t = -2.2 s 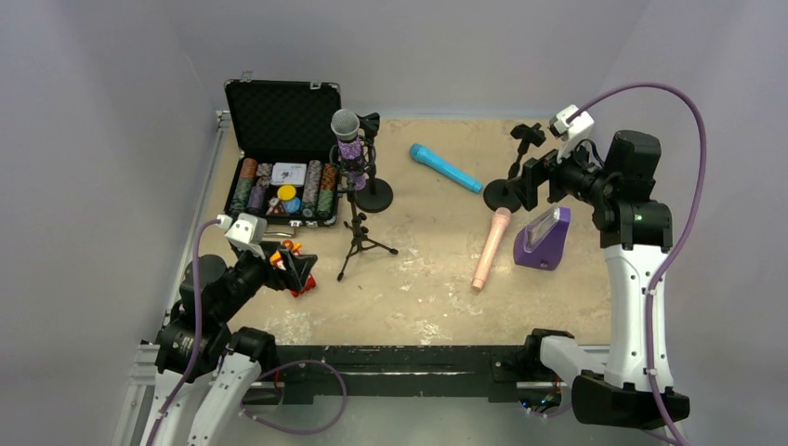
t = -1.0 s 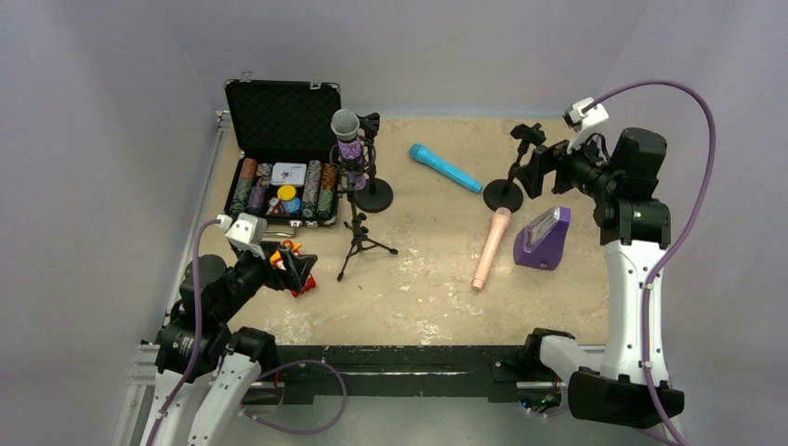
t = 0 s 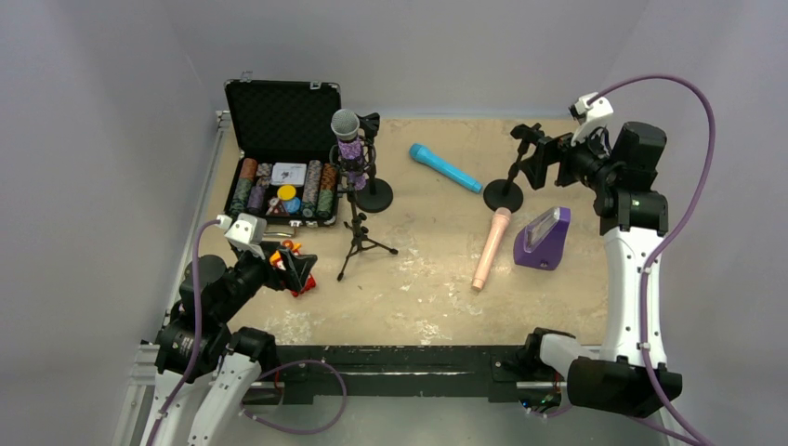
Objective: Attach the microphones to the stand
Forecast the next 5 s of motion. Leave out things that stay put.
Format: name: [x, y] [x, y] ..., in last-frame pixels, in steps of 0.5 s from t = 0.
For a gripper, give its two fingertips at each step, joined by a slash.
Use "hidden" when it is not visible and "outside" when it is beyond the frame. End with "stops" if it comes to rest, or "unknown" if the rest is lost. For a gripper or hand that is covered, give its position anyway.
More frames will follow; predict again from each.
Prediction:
black round-base microphone stand: [511, 174] [511, 174] [511, 174] [511, 174] [511, 174] [511, 174] [512, 175] [511, 173] [506, 167] [485, 185] [452, 238]
robot's right gripper: [522, 162]/[559, 149] [523, 160]/[560, 148] [518, 159]/[551, 144] [525, 158]/[551, 125] [518, 139]/[532, 108] [518, 147]/[527, 119] [521, 141]/[524, 130] [519, 142]/[520, 132] [519, 136]/[521, 127] [494, 162]/[494, 153] [461, 223]/[459, 214]

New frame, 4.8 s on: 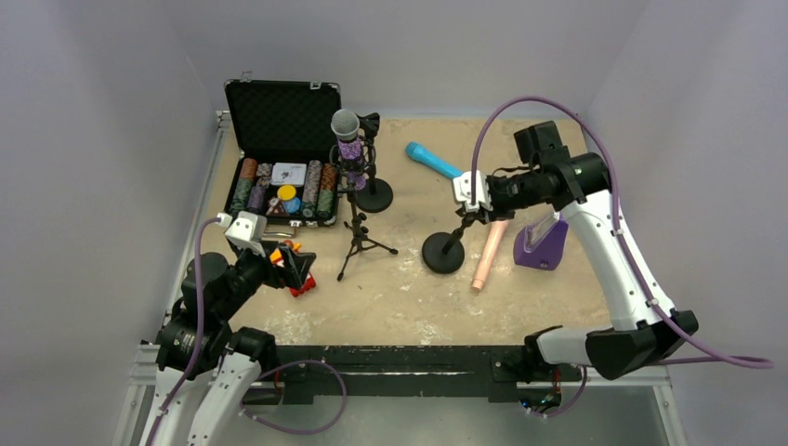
black round-base microphone stand: [453, 235] [449, 243] [442, 244] stops
robot's right gripper: [468, 214]/[466, 206] [455, 229]/[453, 220] [454, 244]/[447, 211] [459, 240]/[453, 198] [469, 241]/[467, 197] [481, 251]/[487, 206] [482, 252]/[492, 212] [483, 253]/[496, 221] [482, 251]/[496, 223] [480, 249]/[493, 225] [479, 244]/[492, 224]

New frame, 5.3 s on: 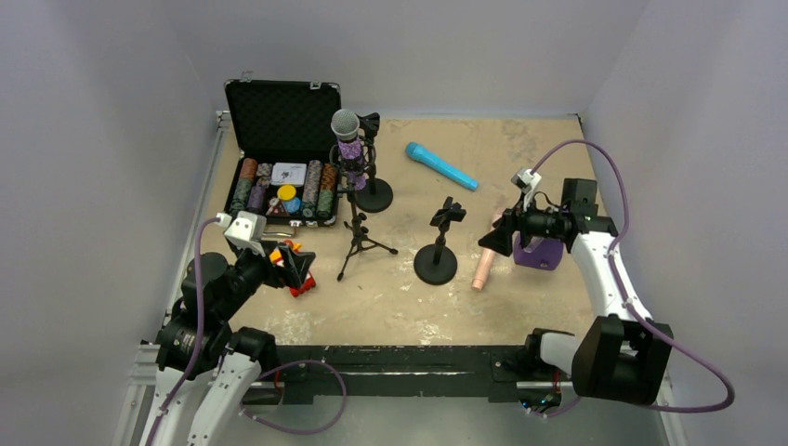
pink microphone: [491, 248] [491, 248] [491, 248] [490, 248] [483, 248] [482, 242] [494, 202] [497, 165] [490, 160] [487, 167] [485, 174]
robot's left gripper: [278, 242]/[313, 252] [278, 242]/[313, 252] [277, 242]/[312, 252] [277, 243]/[312, 253] [277, 243]/[312, 252] [282, 246]/[315, 256] [319, 263]/[338, 280] [337, 266]/[342, 301] [418, 215]/[434, 245] [477, 196]/[500, 216] [498, 200]/[506, 206]
robot's right gripper: [479, 242]/[493, 225] [471, 243]/[490, 234] [479, 241]/[507, 239] [476, 243]/[503, 247] [479, 248]/[491, 249] [475, 245]/[485, 244] [488, 212]/[497, 208] [495, 168]/[503, 158] [485, 172]/[488, 162] [484, 180]/[484, 169] [484, 185]/[484, 174]

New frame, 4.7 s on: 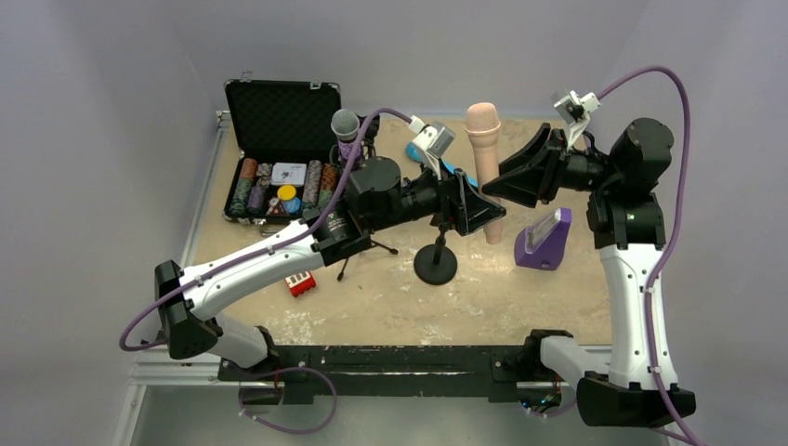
pink microphone: [488, 170] [483, 179] [395, 222] [400, 243] [406, 263] [411, 276] [415, 277] [420, 277] [420, 278] [411, 277] [393, 278]
robot's left gripper: [483, 193]/[504, 209] [493, 205]/[501, 213] [406, 243]/[412, 258] [383, 282]/[387, 296] [403, 291]/[405, 306] [406, 297]/[408, 311] [410, 297]/[412, 311] [413, 298]/[415, 311] [411, 298]/[413, 312] [400, 294]/[402, 308] [383, 297]/[385, 311]
robot's right gripper: [484, 184]/[484, 173] [483, 192]/[483, 179] [481, 237]/[485, 190] [471, 259]/[465, 215] [455, 271]/[439, 225] [453, 279]/[435, 234] [448, 281]/[429, 238] [441, 283]/[418, 242] [429, 271]/[418, 249] [433, 276]/[417, 243] [457, 250]/[448, 205]

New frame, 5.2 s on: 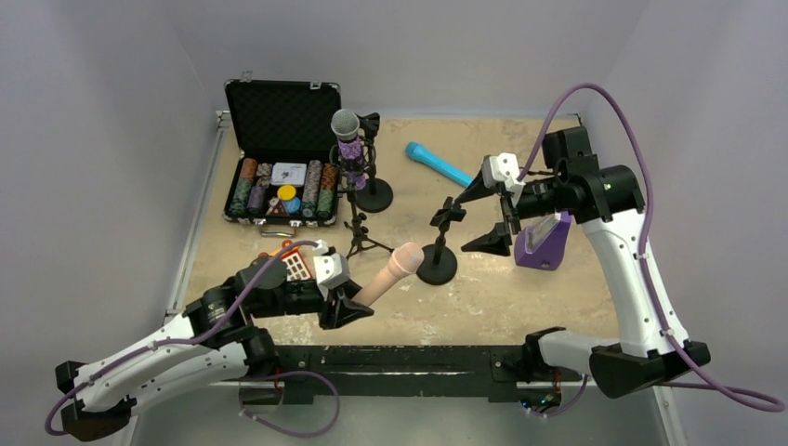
black round-base microphone stand: [438, 243] [438, 243] [438, 243] [437, 250] [436, 262] [436, 263] [436, 265] [435, 266] [433, 267] [427, 271] [425, 274]
pink microphone: [384, 278] [371, 275] [365, 274] [370, 271] [379, 267] [396, 252] [409, 229] [423, 221] [430, 218] [423, 222] [417, 232]
robot's left gripper: [370, 295]/[373, 310] [357, 290]/[362, 305] [353, 290]/[357, 305] [353, 289]/[357, 303] [365, 283]/[370, 297] [381, 266]/[386, 280] [394, 245]/[400, 257] [415, 235]/[421, 247] [428, 237]/[434, 249] [417, 233]/[427, 254] [402, 226]/[417, 257]
robot's right gripper: [462, 247]/[455, 202] [460, 237]/[449, 195] [447, 235]/[434, 198] [438, 224]/[437, 218] [432, 246]/[430, 215] [451, 259]/[447, 220] [448, 244]/[447, 228] [449, 240]/[447, 228] [449, 249]/[445, 224] [451, 258]/[443, 222] [450, 255]/[441, 216]

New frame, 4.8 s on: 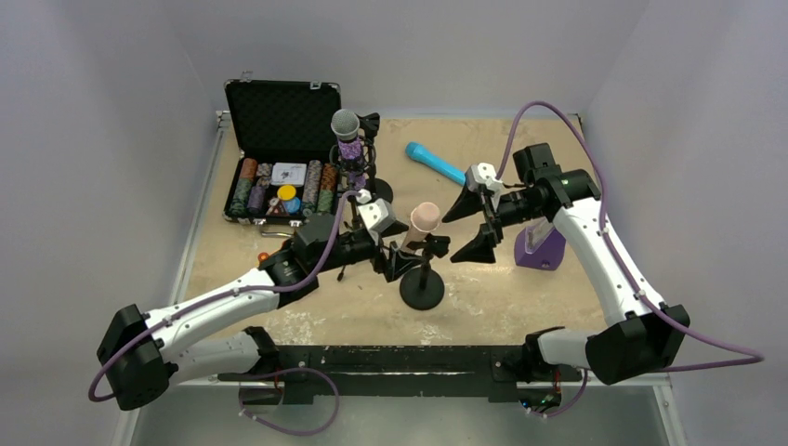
black round-base microphone stand: [425, 274] [425, 274] [425, 274] [430, 264] [444, 240] [502, 198] [544, 173] [553, 178] [561, 182] stops
pink microphone: [417, 232] [415, 233] [415, 233] [421, 223] [437, 197] [502, 148] [551, 118] [568, 123] [585, 128] [591, 126] [592, 127]
robot's left gripper: [409, 228]/[424, 257] [370, 232]/[390, 264] [327, 250]/[355, 274] [321, 252]/[349, 275] [315, 251]/[344, 274] [310, 253]/[340, 275] stops
robot's right gripper: [451, 258]/[443, 221] [440, 260]/[431, 220] [427, 258]/[422, 224] [423, 247]/[423, 236] [442, 215]/[444, 204] [506, 151]/[514, 144] [559, 135]/[570, 131] [568, 141]/[579, 139] [566, 140]/[595, 134] [570, 140]/[612, 130] [555, 152]/[597, 132]

